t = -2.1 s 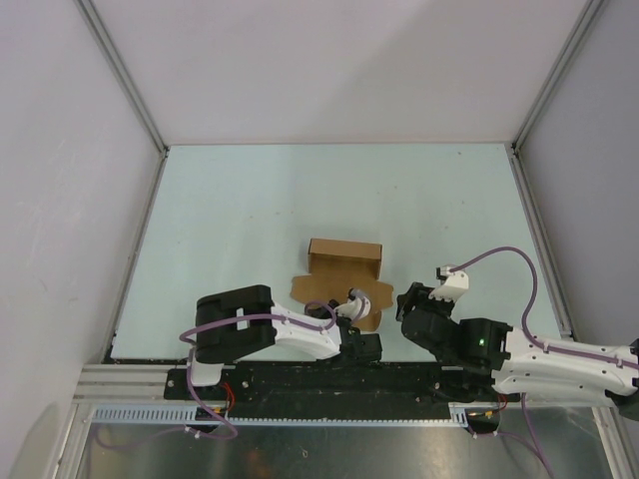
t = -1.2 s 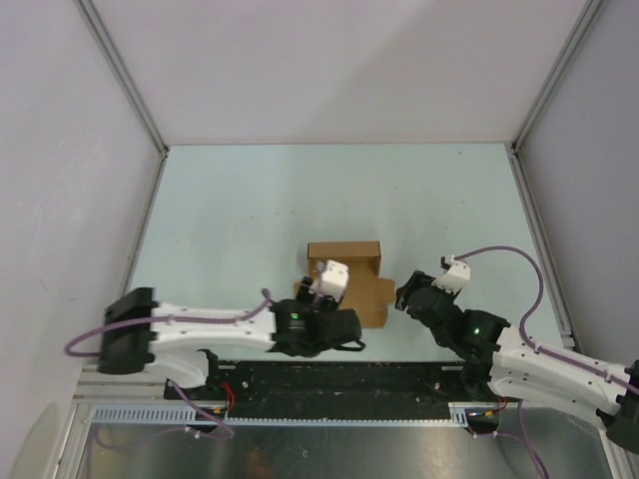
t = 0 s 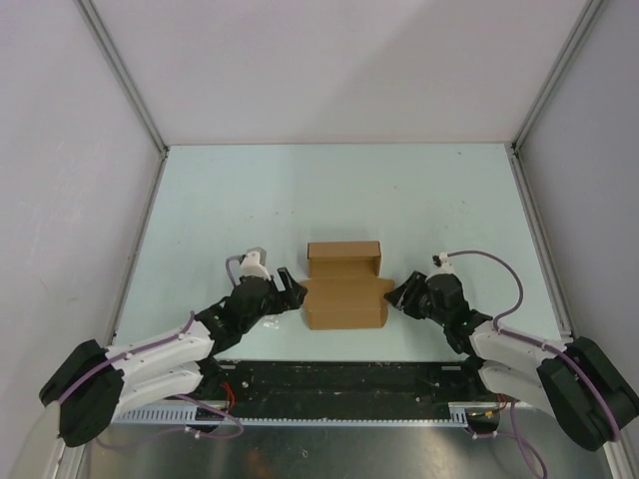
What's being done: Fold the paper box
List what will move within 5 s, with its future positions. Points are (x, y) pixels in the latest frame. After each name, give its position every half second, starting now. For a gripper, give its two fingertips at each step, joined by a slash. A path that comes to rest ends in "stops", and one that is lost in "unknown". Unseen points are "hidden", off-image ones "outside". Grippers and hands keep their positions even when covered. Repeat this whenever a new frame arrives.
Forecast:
brown cardboard box: (345, 285) (345, 285) (345, 285) (345, 285) (345, 285) (344, 285) (339, 285) (334, 285) stops
robot's left gripper: (279, 292)/(304, 288) (286, 294)/(309, 290) (288, 295)/(310, 291) (297, 295)/(309, 291) (301, 297)/(305, 296) (302, 298)/(304, 297) (302, 298)/(304, 297) (301, 298)/(304, 297) (301, 298)/(304, 298) (300, 299)/(303, 298) (290, 295)/(292, 295)
robot's right gripper: (385, 295)/(394, 299) (384, 293)/(388, 295) (383, 294)/(384, 294) (384, 294)/(384, 295) (381, 295)/(381, 295) (380, 295)/(380, 295) (373, 293)/(374, 293) (366, 292)/(367, 292) (365, 293)/(368, 291) (364, 293)/(367, 291) (350, 298)/(363, 292)

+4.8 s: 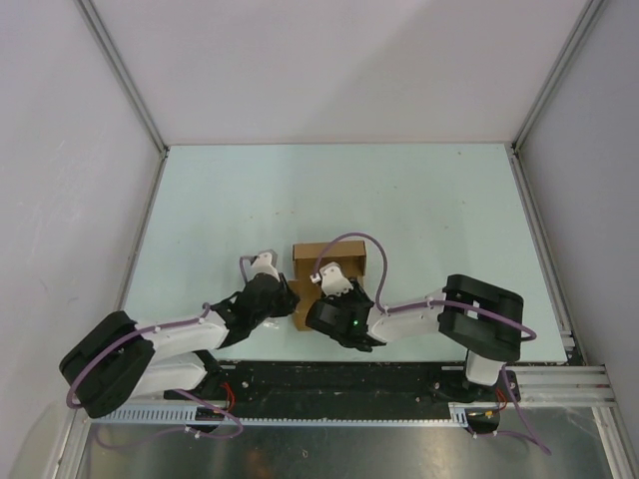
brown cardboard box: (329, 285) (334, 289) (343, 290) (348, 287) (349, 285) (352, 287) (352, 288) (352, 288) (352, 287) (352, 278) (355, 266)
robot's left gripper: (293, 297)/(297, 297) (291, 292)/(293, 292) (308, 292)/(308, 292) (317, 289)/(317, 289) (318, 291)/(319, 291) (320, 284)/(332, 290) (302, 257)/(319, 260) (290, 259)/(308, 262) (291, 262)/(308, 265) (288, 263)/(306, 266) (282, 258)/(300, 260)
robot's right gripper: (350, 297)/(362, 291) (355, 297)/(372, 292) (359, 288)/(377, 287) (369, 284)/(387, 284) (387, 278)/(404, 280) (396, 281)/(416, 285) (387, 305)/(410, 308) (390, 317)/(409, 323) (391, 316)/(398, 318) (391, 317)/(391, 317) (397, 288)/(397, 288)

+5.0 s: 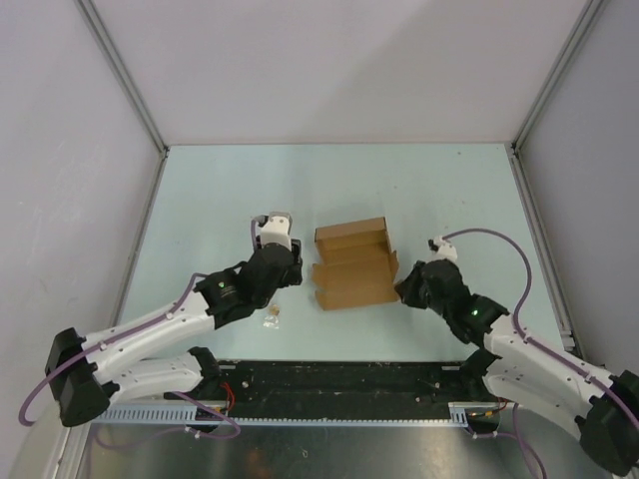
brown cardboard box: (355, 264) (348, 275) (352, 274) (358, 290) (363, 294) stops
robot's left gripper: (282, 257)/(300, 259) (279, 253)/(297, 256) (283, 243)/(301, 247) (285, 244)/(302, 248) (291, 248)/(307, 252) (291, 250)/(306, 255) (288, 249)/(304, 252) (286, 249)/(302, 251) stops
robot's right gripper: (397, 288)/(397, 288) (393, 284)/(393, 284) (399, 267)/(399, 267) (404, 274)/(404, 274) (404, 271)/(409, 271) (401, 242)/(429, 247) (375, 233)/(406, 257) (357, 255)/(380, 288) (367, 255)/(385, 290) (371, 271)/(384, 296) (378, 282)/(384, 293)

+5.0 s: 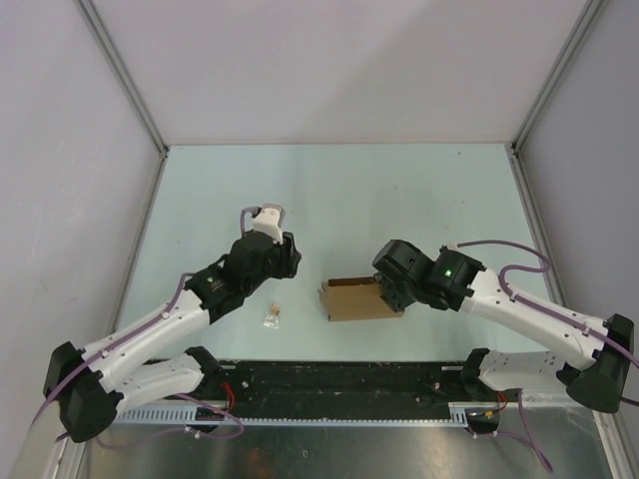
brown cardboard box: (362, 299) (357, 291) (361, 282) (372, 269) (374, 272) (373, 274) (368, 276) stops
robot's left gripper: (283, 252)/(299, 254) (285, 253)/(300, 256) (286, 253)/(301, 255) (281, 251)/(296, 253) (275, 260)/(290, 262) (271, 269)/(286, 269) (263, 288)/(282, 285) (261, 302)/(284, 300) (267, 307)/(284, 305) (272, 305)/(283, 304) (278, 307)/(283, 307)
robot's right gripper: (376, 281)/(383, 294) (391, 290)/(391, 290) (402, 264)/(402, 264) (401, 247)/(401, 247) (402, 239)/(402, 239) (387, 246)/(395, 242) (391, 229)/(408, 224) stops

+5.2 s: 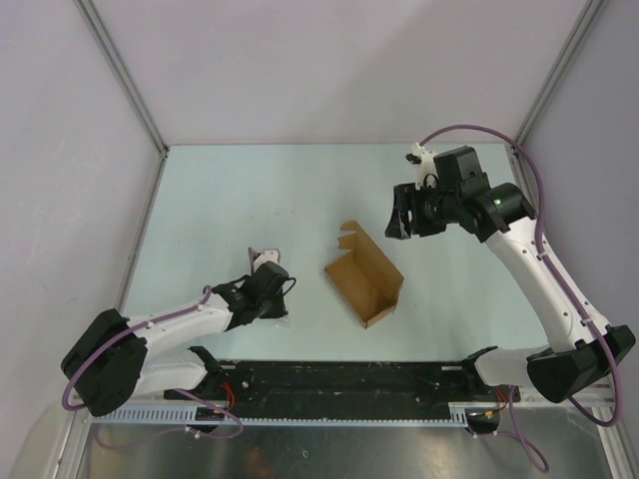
brown cardboard box: (365, 276) (365, 276) (365, 276) (365, 276) (365, 276) (365, 276) (366, 276) (366, 275) (360, 255) (352, 259) (350, 265)
small clear plastic packet: (283, 315) (291, 298) (321, 279) (350, 287) (356, 289) (356, 289) (356, 289) (356, 289) (350, 276) (355, 279) (354, 285)
robot's left gripper: (280, 308)/(283, 308) (295, 288)/(295, 288) (340, 249)/(340, 249) (357, 260)/(366, 261) (331, 246)/(339, 247) (301, 244)/(317, 244) (286, 238)/(301, 236) (278, 241)/(292, 240) (267, 245)/(281, 244) (264, 253)/(277, 252) (260, 256)/(275, 255)
robot's right gripper: (388, 233)/(407, 229) (391, 230)/(411, 226) (400, 228)/(424, 226) (409, 232)/(440, 236) (409, 234)/(424, 235) (375, 252)/(390, 247) (375, 257)/(389, 250) (379, 256)/(381, 254) (371, 235)/(371, 235) (354, 232)/(354, 232) (353, 246)/(351, 229)

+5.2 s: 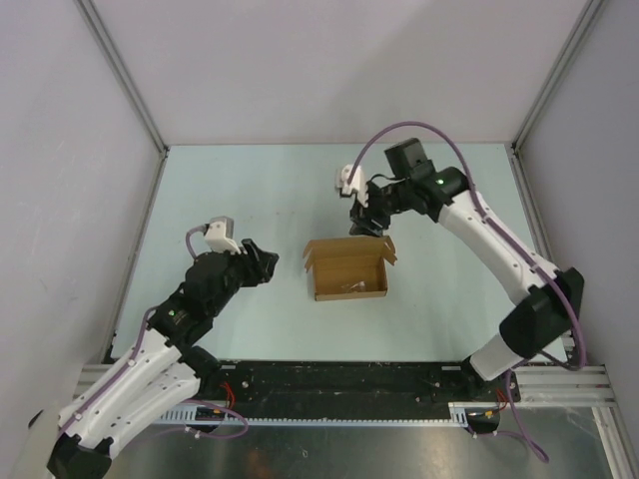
robot's left gripper: (258, 256)/(275, 254) (259, 246)/(278, 242) (244, 232)/(272, 221) (235, 228)/(262, 214) (252, 223)/(276, 209) (289, 233)/(312, 221) (301, 243)/(324, 231) (309, 258)/(332, 247) (312, 263)/(335, 251) (314, 266)/(337, 254) (317, 267)/(340, 255)
robot's right gripper: (351, 231)/(352, 214) (404, 178)/(422, 176) (441, 192)/(461, 212) (448, 183)/(467, 202) (427, 183)/(453, 199) (390, 216)/(419, 225) (369, 229)/(395, 241) (367, 242)/(394, 254) (362, 246)/(389, 257) (355, 250)/(381, 262) (355, 252)/(380, 263)

